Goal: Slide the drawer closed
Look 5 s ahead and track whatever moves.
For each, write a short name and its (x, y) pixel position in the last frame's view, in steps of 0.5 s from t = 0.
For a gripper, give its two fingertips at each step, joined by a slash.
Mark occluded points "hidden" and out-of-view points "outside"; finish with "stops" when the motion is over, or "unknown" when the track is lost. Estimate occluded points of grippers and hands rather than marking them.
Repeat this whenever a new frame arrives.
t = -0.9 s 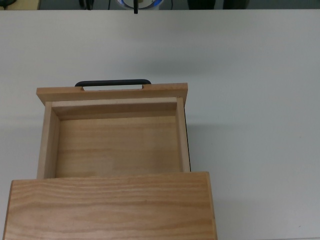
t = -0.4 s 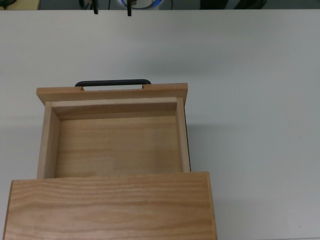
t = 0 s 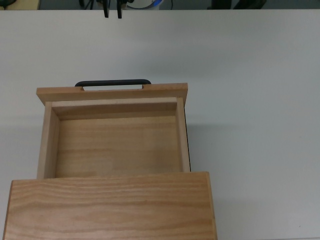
wooden drawer with black handle: (114, 132) (114, 132) (114, 132) (114, 150) (113, 188) (113, 212) (113, 217) stops
gripper: (108, 15)/(119, 16) (115, 29)/(116, 29) (117, 77)/(117, 77) (115, 98)/(116, 98) (112, 141)/(113, 141) (110, 174)/(111, 174) (110, 183)/(111, 183) (109, 144)/(109, 144) (117, 68)/(118, 68) (113, 40)/(123, 40) (100, 27)/(133, 27)

